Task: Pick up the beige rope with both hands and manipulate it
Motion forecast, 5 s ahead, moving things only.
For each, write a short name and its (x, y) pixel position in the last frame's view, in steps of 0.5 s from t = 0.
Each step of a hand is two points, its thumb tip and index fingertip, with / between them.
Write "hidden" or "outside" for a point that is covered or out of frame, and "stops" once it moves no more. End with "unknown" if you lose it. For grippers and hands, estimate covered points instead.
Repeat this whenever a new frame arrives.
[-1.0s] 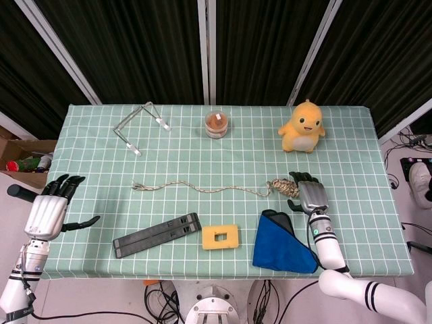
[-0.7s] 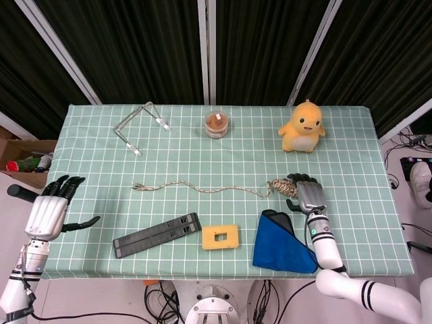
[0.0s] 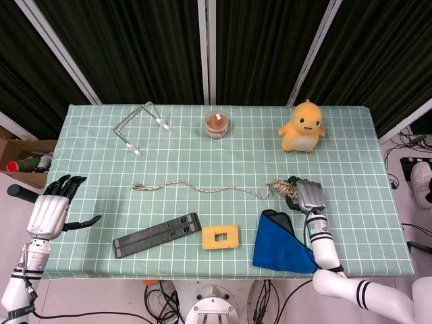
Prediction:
beige rope: (236, 188) (238, 187) (243, 180) (243, 178) (244, 178) (246, 178) (247, 178) (250, 178) (248, 176) (239, 170) (226, 163)
left robot hand: (101, 216)/(86, 178) (102, 215)/(88, 177) (117, 214)/(107, 175) (130, 204)/(127, 172) (139, 193)/(142, 175) (143, 194)/(146, 180) (143, 190)/(144, 185) (147, 186)/(147, 182) (149, 179)/(150, 175) (160, 173)/(161, 169) (179, 169)/(181, 164)
right robot hand: (287, 196)/(288, 180) (288, 188)/(290, 172) (284, 173)/(287, 156) (282, 171)/(286, 153) (283, 171)/(287, 153) (285, 171)/(289, 153) (285, 172)/(289, 154) (287, 173)/(291, 154) (282, 174)/(286, 155) (264, 169)/(267, 150) (238, 160)/(240, 142)

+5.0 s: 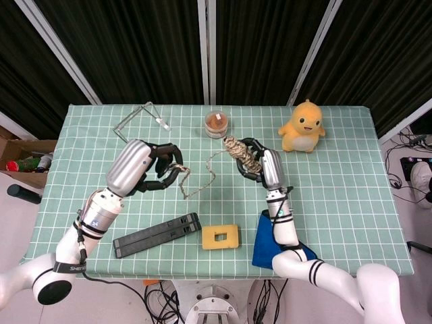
beige rope: (226, 163) (214, 166) (206, 175) (219, 180) (236, 174) (241, 166) (242, 154) (235, 151) (206, 165) (195, 182) (213, 179)
left robot hand: (179, 169)/(181, 164) (222, 145)/(224, 138) (210, 99)/(211, 94) (174, 111)/(173, 106) (151, 125)/(150, 121) (141, 137)/(140, 133) (143, 160)/(143, 156) (157, 177)/(158, 172) (205, 178)/(207, 169) (217, 128)/(219, 123) (173, 113)/(173, 108)
right robot hand: (238, 160)/(240, 142) (205, 170)/(209, 153) (200, 191)/(195, 172) (227, 200)/(225, 179) (252, 198)/(255, 172) (261, 187)/(266, 161) (264, 166)/(270, 142) (250, 151)/(256, 129) (206, 176)/(204, 148) (191, 196)/(188, 172) (221, 199)/(219, 173)

